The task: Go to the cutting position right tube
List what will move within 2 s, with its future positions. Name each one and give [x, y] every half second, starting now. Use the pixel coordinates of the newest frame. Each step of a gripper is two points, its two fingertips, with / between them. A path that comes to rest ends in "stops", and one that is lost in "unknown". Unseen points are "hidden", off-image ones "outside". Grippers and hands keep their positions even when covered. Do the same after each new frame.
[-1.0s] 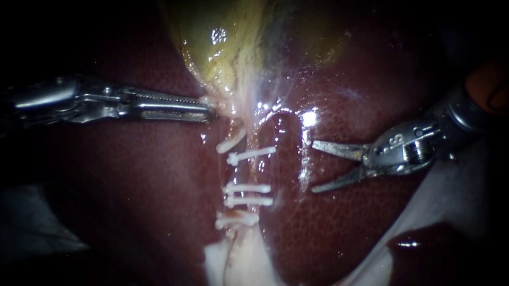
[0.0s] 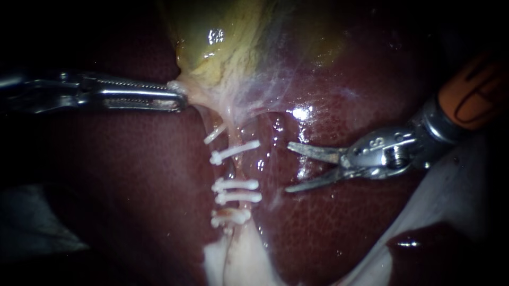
right gripper: [288, 145]/[285, 190] [262, 151]/[261, 191] [236, 157]/[236, 191] [210, 164]/[214, 195] [185, 172]/[195, 202]

